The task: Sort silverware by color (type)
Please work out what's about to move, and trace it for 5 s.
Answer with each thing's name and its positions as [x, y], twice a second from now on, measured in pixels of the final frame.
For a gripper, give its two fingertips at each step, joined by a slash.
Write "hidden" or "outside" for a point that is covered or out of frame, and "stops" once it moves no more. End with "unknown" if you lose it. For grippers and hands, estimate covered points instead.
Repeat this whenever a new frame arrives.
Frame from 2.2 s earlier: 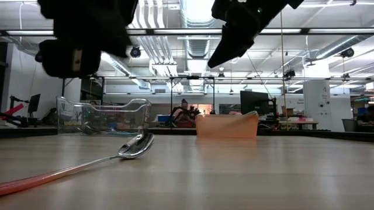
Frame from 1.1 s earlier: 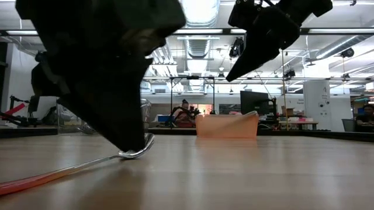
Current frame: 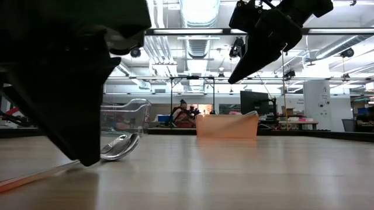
red-handled metal spoon: [65, 166] [64, 166] [63, 125] [49, 52] hidden hidden hidden hidden hidden hidden hidden
robot's left gripper: [81, 155]/[93, 159] [80, 175]/[92, 183] [83, 158]/[83, 158] [52, 40]/[52, 40] [21, 22]/[21, 22] outside outside outside outside outside outside
robot's right gripper: [233, 82]/[231, 83] [232, 81]/[231, 83] [232, 81]/[231, 83] [217, 66]/[215, 68] [197, 39]/[197, 41] [191, 39]/[192, 40] [193, 51]/[194, 52] stops

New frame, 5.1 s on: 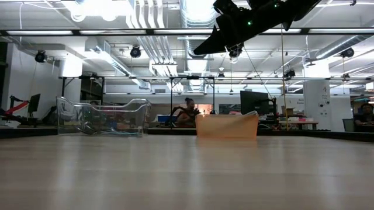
robot's left gripper: outside outside outside outside outside [94, 11]/[93, 9] [103, 40]/[102, 39] [94, 40]/[93, 39] [89, 41]/[88, 39] [88, 53]/[87, 51] [90, 61]/[89, 60]
robot's right gripper: [194, 53]/[195, 54] [194, 53]/[195, 54] [194, 53]/[195, 54] [194, 53]/[195, 53] [193, 48]/[193, 49] [193, 38]/[192, 39] [216, 32]/[215, 34] [248, 50]/[247, 51] [267, 59]/[266, 61] [276, 65]/[274, 68] [276, 67]/[275, 69]

